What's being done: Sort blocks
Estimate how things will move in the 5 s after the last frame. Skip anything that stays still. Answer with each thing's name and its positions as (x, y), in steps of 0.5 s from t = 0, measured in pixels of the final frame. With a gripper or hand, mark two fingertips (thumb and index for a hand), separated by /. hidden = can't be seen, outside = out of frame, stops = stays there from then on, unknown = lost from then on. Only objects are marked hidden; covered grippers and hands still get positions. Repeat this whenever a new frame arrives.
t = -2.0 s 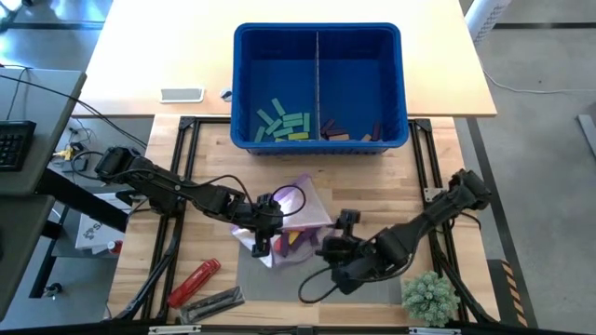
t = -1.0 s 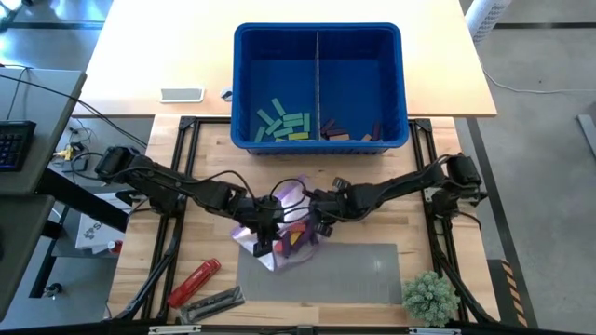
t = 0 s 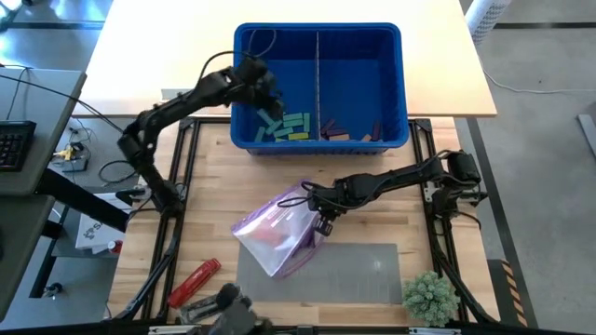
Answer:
green block: (278, 107) (278, 107) hidden hidden hidden hidden hidden (292, 104) (278, 176) (280, 233) (302, 250)
hand on the left: outside (281, 314)/(271, 303) (283, 309)/(274, 297) (288, 304)/(278, 292) (292, 302)/(281, 291) (285, 311)/(276, 299) outside outside outside outside outside
robot's left gripper: (274, 101)/(280, 107) (275, 94)/(284, 96) (273, 108)/(282, 107) (271, 105)/(279, 103) (274, 107)/(282, 104) (275, 113)/(283, 112) (282, 115)/(284, 116) (289, 95)/(291, 97) (276, 155)/(277, 159) (271, 240)/(272, 244) (303, 259)/(304, 263)

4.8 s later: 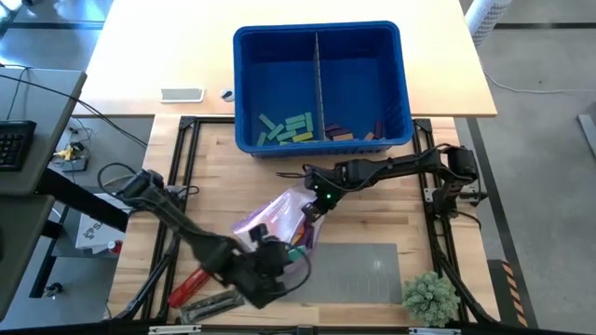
green block: (295, 254) (312, 243) hidden hidden (277, 250) hidden hidden hidden (280, 243) hidden hidden
robot's left gripper: (288, 253)/(290, 258) (304, 249)/(306, 252) (283, 224)/(287, 229) (274, 224)/(280, 233) (268, 225)/(276, 234) (284, 231)/(291, 240) (284, 216)/(291, 225) (272, 225)/(272, 226) (267, 229)/(267, 229) (261, 239)/(262, 242) (258, 258)/(260, 267)
robot's right gripper: (313, 211)/(313, 211) (313, 214)/(313, 214) (313, 218)/(313, 218) (313, 221)/(313, 221) (313, 221)/(313, 221) (313, 221)/(313, 221) (313, 221)/(313, 221) (313, 226)/(314, 226) (316, 226)/(317, 218) (319, 220)/(320, 211) (319, 222)/(321, 212)

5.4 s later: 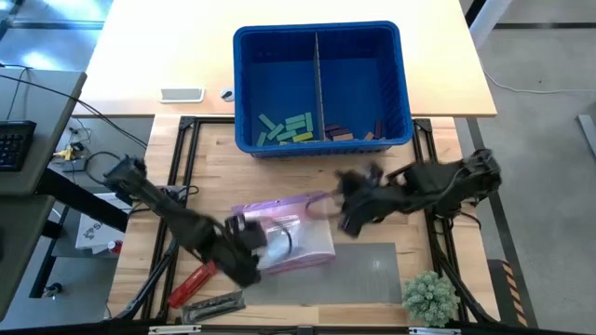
hand on the left: outside outside outside (227, 324)/(211, 313) (220, 318)/(205, 305) (222, 301)/(208, 288) (227, 280)/(213, 269) (225, 272)/(212, 262) (216, 276)/(203, 265) (219, 267)/(205, 256) (224, 263)/(211, 252)
hand on the right: outside outside outside (422, 295)/(439, 285) (416, 286)/(434, 276) (413, 283)/(432, 272) (411, 280)/(430, 270) (407, 280)/(426, 269) stops
robot's left gripper: (259, 250)/(261, 259) (258, 159)/(264, 164) (240, 92)/(253, 93) (238, 80)/(251, 77) (238, 71)/(251, 68) (224, 58)/(238, 57) (230, 55)/(244, 54) (235, 55)/(248, 55) (224, 51)/(238, 51) (227, 50)/(240, 49) (240, 51)/(252, 51)
robot's right gripper: (334, 206)/(338, 197) (367, 129)/(377, 123) (398, 70)/(414, 68) (394, 65)/(409, 63) (390, 66)/(404, 64) (387, 67)/(401, 65) (386, 67)/(399, 66) (386, 67)/(399, 68) (383, 61)/(396, 62) (385, 60)/(399, 61) (381, 67)/(395, 67)

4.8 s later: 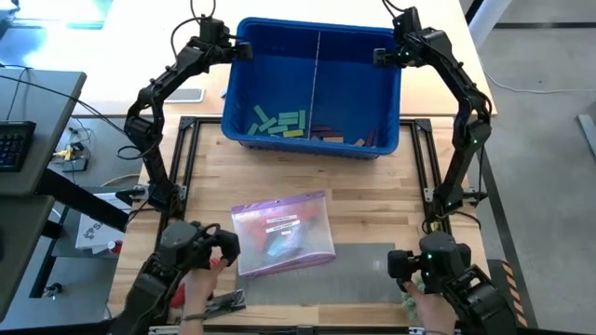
blue plastic bin: (314, 88) (314, 88) (315, 77) (314, 80) (308, 92) (307, 102) (312, 113) (314, 117) (315, 116) (316, 120) (316, 121)
grey divider: (315, 86) (315, 86) (315, 77) (314, 82) (309, 95) (308, 111) (313, 127) (314, 135) (314, 139) (315, 144) (315, 145)
hand on the left: (225, 262)/(211, 251) (222, 264)/(210, 254) (205, 289)/(196, 277) outside outside outside outside outside outside outside outside
hand on the right: (406, 284)/(424, 273) (405, 281)/(422, 270) (422, 295)/(436, 284) outside outside outside outside outside outside outside outside
robot's left gripper: (234, 51)/(247, 50) (243, 54)/(250, 54) (242, 48)/(244, 48) (234, 60)/(236, 61) (227, 75)/(230, 76) (218, 87)/(222, 89) (222, 111)/(225, 113) (228, 119)/(231, 121) (223, 134)/(228, 138) (220, 142)/(229, 149) (215, 157)/(224, 165)
robot's right gripper: (384, 63)/(398, 62) (381, 69)/(391, 69) (388, 57)/(392, 57) (388, 61)/(392, 60) (383, 58)/(386, 57) (385, 88)/(388, 88) (390, 100)/(394, 99) (392, 113)/(395, 112) (392, 134)/(400, 130) (397, 140)/(404, 136) (400, 160)/(406, 155)

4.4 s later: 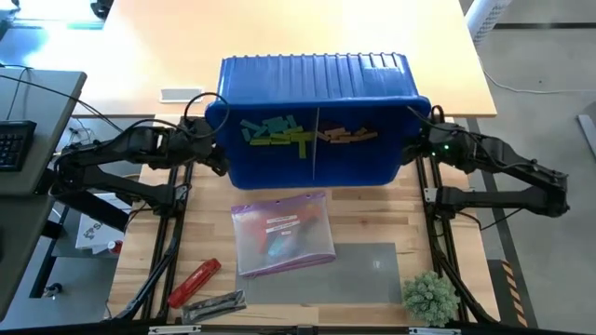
robot's left gripper: (220, 142)/(228, 148) (217, 152)/(226, 160) (213, 167)/(222, 175) (220, 197)/(225, 205) (220, 199)/(223, 204) (244, 205)/(244, 210) (265, 189)/(267, 194) (276, 165)/(276, 165) (272, 148)/(272, 148) (273, 163)/(273, 163) (269, 168)/(269, 168)
robot's right gripper: (396, 138)/(403, 134) (398, 154)/(405, 149) (406, 169)/(412, 164) (411, 186)/(415, 181) (386, 216)/(390, 210) (343, 226)/(350, 222) (342, 189)/(344, 188) (341, 169)/(341, 169) (338, 161)/(338, 161) (326, 185)/(330, 182) (310, 163)/(319, 158)

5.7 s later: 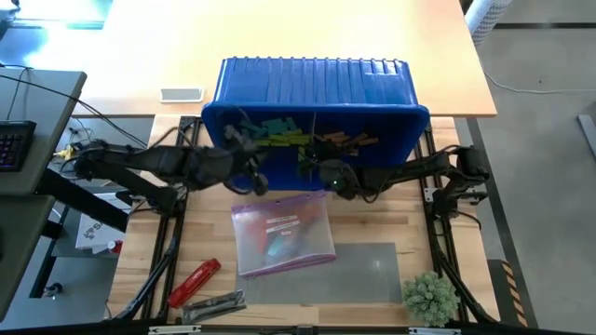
clear zip bag with blocks: (283, 234) (283, 234) (283, 234) (284, 238) (283, 247) stops
green block: (277, 248) (277, 248) (277, 248) (274, 250) (269, 256) stops
grey divider: (313, 147) (310, 154) (309, 156) (313, 163) (318, 174) (312, 176) (310, 182) (333, 202) (355, 216) (365, 218) (369, 221)
long grey slotted sheet: (319, 274) (319, 274) (319, 274) (317, 277) (312, 292) stops
robot's left gripper: (274, 150)/(274, 150) (270, 122)/(272, 127) (262, 109)/(267, 119) stops
robot's right gripper: (310, 139)/(312, 138) (308, 153)/(308, 152) (309, 154)/(309, 153) (315, 165)/(315, 165) (328, 179)/(328, 179) (321, 188)/(321, 188) (330, 201)/(330, 201) (357, 217)/(357, 217) (352, 223)/(352, 223) (371, 233)/(370, 224) (348, 251)/(345, 236)

